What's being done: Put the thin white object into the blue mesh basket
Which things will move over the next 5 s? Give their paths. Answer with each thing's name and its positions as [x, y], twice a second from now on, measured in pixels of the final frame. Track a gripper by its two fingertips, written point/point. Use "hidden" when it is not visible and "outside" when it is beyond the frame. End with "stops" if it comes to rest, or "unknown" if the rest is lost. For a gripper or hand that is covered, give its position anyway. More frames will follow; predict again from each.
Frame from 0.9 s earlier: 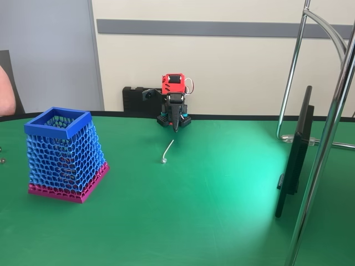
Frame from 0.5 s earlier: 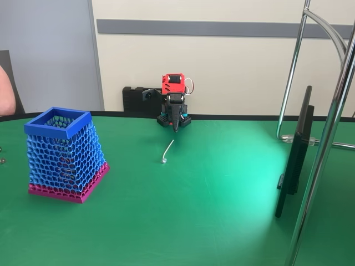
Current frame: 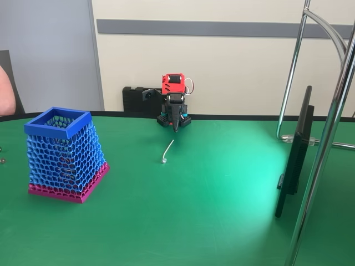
thin white stick with bead: [167, 152] [167, 152] [167, 152] [167, 152] [167, 152] [167, 152] [167, 152] [167, 152] [167, 152] [165, 153] [145, 141]
gripper: [175, 133]/[175, 133] [175, 134]/[175, 134] [171, 132]/[171, 132] [166, 132]/[166, 132] [165, 138]/[165, 138] [160, 146]/[160, 146] [159, 152]/[162, 152] [161, 157]/[165, 157] [161, 159]/[165, 159] [162, 162]/[164, 162] [160, 161]/[161, 161]

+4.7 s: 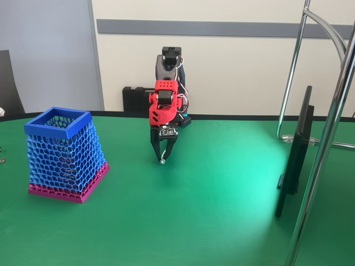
thin white stick with bead: [165, 154] [132, 133] [100, 112] [68, 90] [58, 90] [66, 104] [80, 109] [85, 111] [84, 113] hidden hidden
gripper: [162, 161]/[162, 161] [153, 154]/[154, 154] [104, 104]/[105, 104] [57, 68]/[58, 68] [41, 53]/[42, 53] [57, 89]/[58, 89] [75, 102]/[77, 103] [98, 108]/[101, 110] [118, 114]/[121, 114] [151, 128]/[151, 128] [171, 135]/[171, 135]

